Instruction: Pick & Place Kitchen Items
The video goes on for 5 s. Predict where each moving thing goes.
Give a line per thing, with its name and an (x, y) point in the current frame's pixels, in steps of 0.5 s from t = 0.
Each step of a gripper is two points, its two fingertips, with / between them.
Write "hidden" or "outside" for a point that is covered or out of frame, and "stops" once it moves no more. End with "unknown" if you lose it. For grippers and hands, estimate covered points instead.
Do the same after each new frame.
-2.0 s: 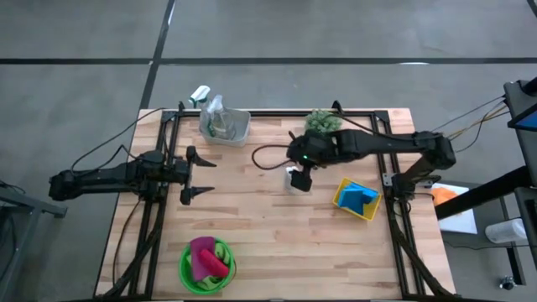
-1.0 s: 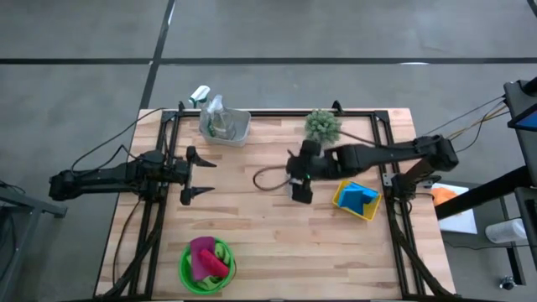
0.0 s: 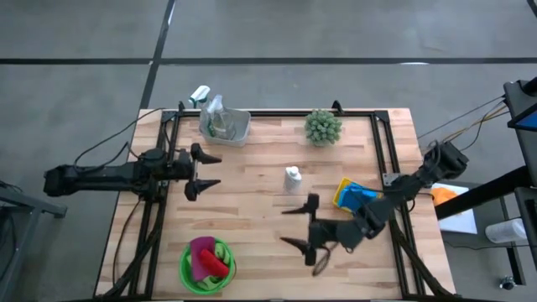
small white bottle: (293, 180) (293, 180) (293, 180) (293, 180) (293, 180) (293, 180) (293, 180) (293, 180) (293, 180) (293, 179) (283, 174)
robot's left gripper: (222, 161)/(221, 182) (237, 166)/(233, 188) (272, 163)/(266, 185) (288, 163)/(280, 184) (296, 162)/(288, 184) (295, 161)/(289, 180) (296, 164)/(292, 178) (296, 165)/(291, 179) (298, 166)/(293, 177) (297, 170)/(294, 176) (285, 167)/(283, 173)
robot's right gripper: (279, 235)/(281, 212) (287, 244)/(289, 221) (297, 257)/(298, 234) (302, 260)/(302, 237) stops

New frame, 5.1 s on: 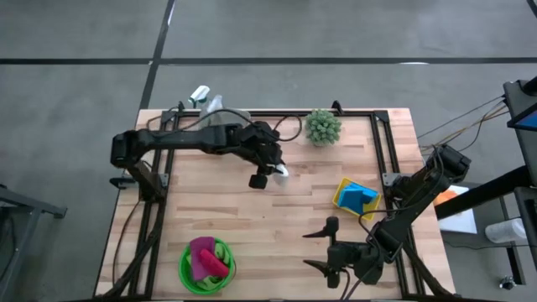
small white bottle: (280, 173) (260, 145) (239, 117) (239, 117) (240, 117) (241, 117) (241, 117) (240, 117) (240, 117) (241, 118) (244, 119)
robot's left gripper: (283, 165)/(282, 171) (256, 132)/(257, 138) (237, 104)/(241, 109) (234, 99)/(238, 103) (237, 103)/(241, 106) (236, 104)/(240, 108) (234, 104)/(239, 108) (234, 102)/(239, 106) (234, 103)/(238, 107) (235, 104)/(239, 108) (230, 104)/(238, 112)

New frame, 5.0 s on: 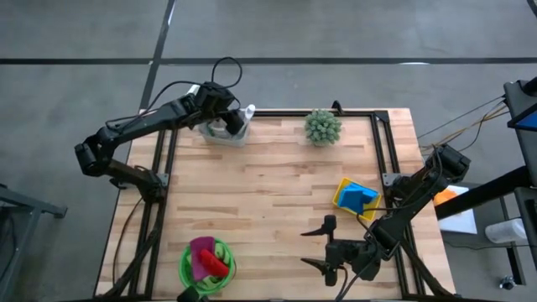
blue sponge: (352, 200) (352, 200) (352, 200) (352, 200) (352, 200) (352, 200) (352, 200) (352, 200) (351, 199) (345, 196) (341, 194)
robot's left gripper: (230, 104)/(238, 112) (241, 104)/(246, 114) (224, 140)/(222, 154) (210, 170)/(206, 183) (215, 175)/(210, 187) (212, 186)/(206, 198) (212, 186)/(206, 198) (214, 185)/(208, 197) (216, 180)/(212, 193) stops
robot's right gripper: (300, 258)/(301, 235) (300, 258)/(300, 235) (300, 266)/(298, 242) (325, 242)/(321, 219) (350, 208)/(346, 187) (366, 235)/(352, 216) (376, 235)/(361, 217) (352, 215)/(343, 196) (342, 200)/(335, 183) (334, 187)/(332, 171) (341, 191)/(338, 172)

